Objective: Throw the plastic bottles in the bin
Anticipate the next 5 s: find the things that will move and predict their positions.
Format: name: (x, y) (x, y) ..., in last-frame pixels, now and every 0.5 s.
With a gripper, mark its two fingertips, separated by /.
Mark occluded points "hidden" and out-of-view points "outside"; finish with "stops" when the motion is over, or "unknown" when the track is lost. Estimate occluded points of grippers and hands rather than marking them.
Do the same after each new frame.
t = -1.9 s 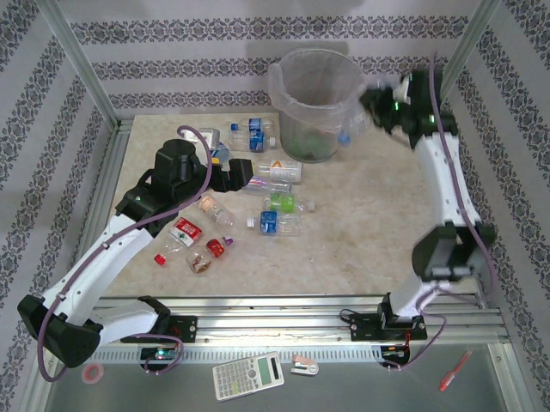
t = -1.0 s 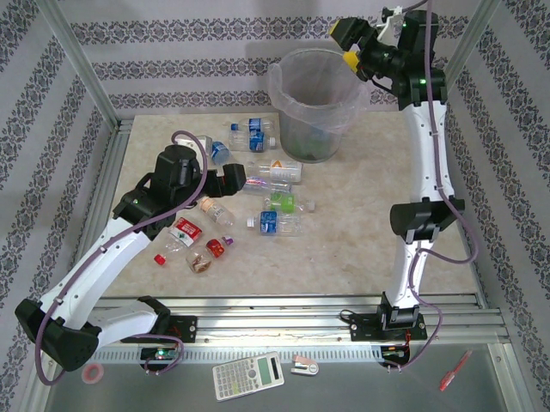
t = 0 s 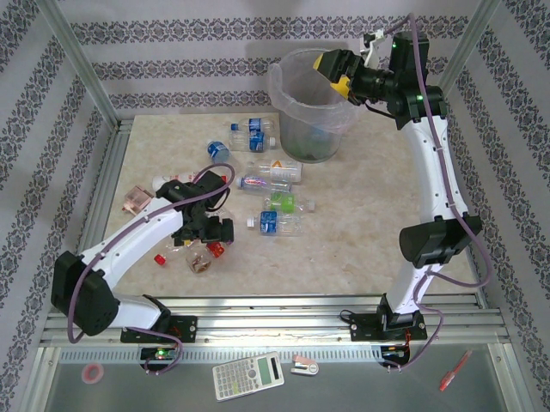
red-label bottle with purple cap: (209, 254) (209, 254) (209, 254) (215, 253) (222, 252) (221, 252) (223, 247) (240, 211) (268, 162) (288, 127) (289, 123)
robot's left gripper: (191, 242)/(225, 240) (193, 252)/(226, 254) (190, 256)/(222, 261) (186, 262)/(218, 267) (200, 265)/(230, 267) (204, 264)/(229, 266) (207, 260)/(229, 262) (223, 229)/(245, 229) (255, 183)/(276, 182) (280, 134)/(300, 131) (277, 140)/(297, 137)
robot's right gripper: (317, 66)/(332, 83) (320, 72)/(335, 89) (320, 81)/(335, 98) (321, 87)/(336, 103) (319, 92)/(334, 109) (319, 92)/(334, 108) (319, 92)/(334, 108) (325, 93)/(339, 109) (341, 99)/(356, 116) (356, 103)/(370, 120) (358, 104)/(372, 121)

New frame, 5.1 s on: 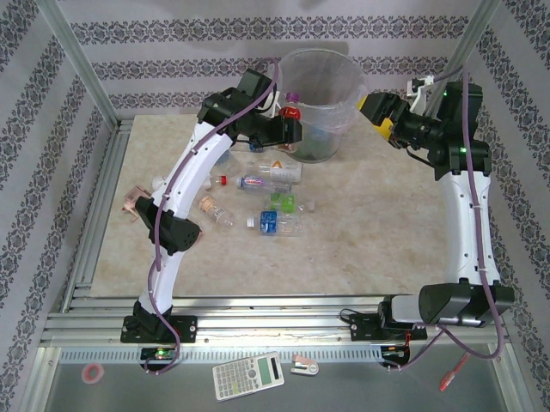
red-label bottle with purple cap: (290, 123) (271, 148) (278, 115) (285, 83) (298, 72) (313, 104) stops
clear bottle with orange label: (214, 209) (214, 209) (214, 209) (214, 209) (214, 209) (214, 209) (214, 209) (214, 209) (215, 210) (214, 209) (233, 169)
robot's left gripper: (276, 141)/(296, 138) (255, 167)/(276, 165) (274, 96)/(291, 85) (290, 73)/(302, 52) (285, 70)/(305, 54) (262, 94)/(290, 85) (226, 181)/(257, 176) (203, 229)/(232, 219) (207, 225)/(232, 214) (215, 219)/(228, 212) (218, 188)/(232, 182)
robot's right gripper: (359, 106)/(372, 123) (360, 111)/(374, 128) (363, 111)/(376, 128) (362, 115)/(375, 133) (362, 113)/(374, 132) (360, 114)/(371, 133) (357, 118)/(369, 136) (353, 122)/(364, 140) (349, 123)/(361, 141) (349, 125)/(361, 143) (345, 125)/(358, 143)

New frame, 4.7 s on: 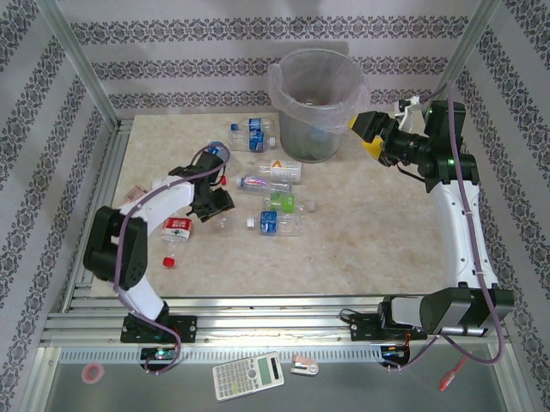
clear bottle with orange label: (214, 208) (246, 142) (276, 94) (295, 111) (307, 122) (312, 108) (350, 41) (359, 7) hidden (344, 1) (315, 80)
robot's left gripper: (214, 216)/(228, 209) (228, 157)/(242, 153) (284, 111)/(296, 115) (298, 133)/(309, 139) (302, 140)/(312, 146) (286, 140)/(308, 153) (238, 138)/(265, 148) (231, 138)/(261, 146) (225, 143)/(255, 148) (223, 145)/(253, 150) (221, 155)/(250, 156)
robot's right gripper: (349, 125)/(361, 143) (344, 122)/(357, 140) (328, 108)/(340, 120) (311, 108)/(323, 112) (300, 115)/(308, 115) (304, 100)/(312, 100) (346, 29)/(360, 29) outside outside outside (322, 33)/(348, 39)

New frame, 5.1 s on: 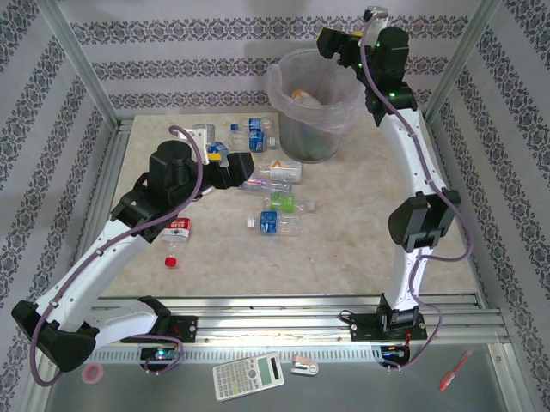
blue-label bottle with white cap: (275, 223) (275, 223) (275, 223) (275, 223) (275, 223) (275, 223) (275, 225) (274, 227) (273, 229) (267, 221) (260, 206)
robot's left gripper: (221, 156)/(250, 157) (221, 159)/(250, 159) (215, 161)/(244, 161) (211, 158)/(241, 159) (202, 146)/(233, 148) (199, 149)/(230, 151) (200, 149)/(231, 151) stops
robot's right gripper: (325, 30)/(352, 35) (331, 25)/(360, 24) (302, 104)/(322, 100) (275, 194)/(293, 184) (263, 230)/(280, 211) (265, 232)/(280, 210) (265, 235)/(279, 214) (264, 240)/(278, 220) (263, 243)/(276, 227) (264, 241)/(274, 229) (248, 214)/(258, 203)

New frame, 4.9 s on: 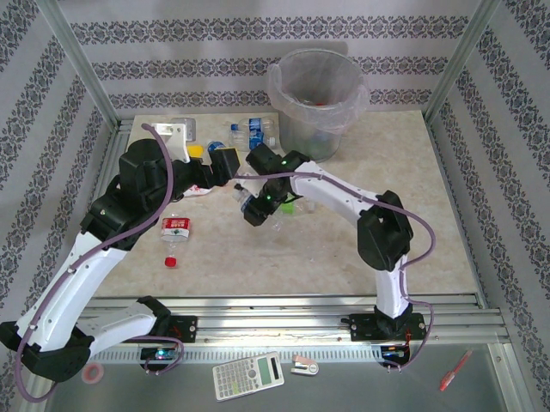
blue-label bottle with white cap: (260, 210) (260, 186) (268, 141) (292, 86) (322, 32) (351, 15) (366, 12) (375, 9) (371, 7) (347, 44) (323, 89)
robot's left gripper: (203, 149)/(235, 151) (206, 145)/(238, 148) (208, 134)/(241, 138) (210, 134)/(242, 138) (212, 136)/(244, 139) (213, 138)/(245, 140) (216, 138)/(247, 140) (218, 138)/(249, 141) (220, 138)/(251, 140) (218, 138)/(249, 140) (220, 145)/(251, 146)
robot's right gripper: (252, 221)/(262, 210) (244, 194)/(255, 185) (252, 144)/(265, 137) (279, 85)/(295, 80) (305, 34)/(323, 30) (331, 8)/(351, 3) outside outside outside (317, 13)/(344, 11) (316, 27)/(350, 25)

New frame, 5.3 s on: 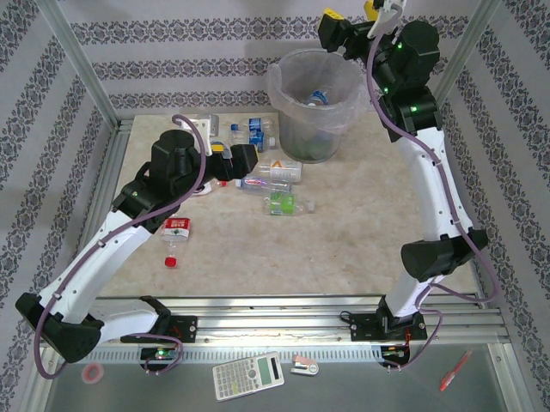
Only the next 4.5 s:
robot's left gripper: (223, 148)/(254, 149) (241, 155)/(269, 157) (252, 164)/(278, 171) (265, 178)/(287, 188) (277, 188)/(296, 201) (275, 191)/(295, 206) (273, 194)/(293, 210) (265, 208)/(285, 223) (266, 215)/(281, 226) (267, 214)/(280, 223)
robot's right gripper: (328, 11)/(365, 6) (317, 36)/(349, 32) (322, 57)/(354, 56) (329, 91)/(361, 90) (337, 106)/(369, 104) (343, 113)/(376, 110) (343, 117)/(376, 113) (342, 118)/(375, 114) (341, 120)/(374, 116) (340, 122)/(373, 119)

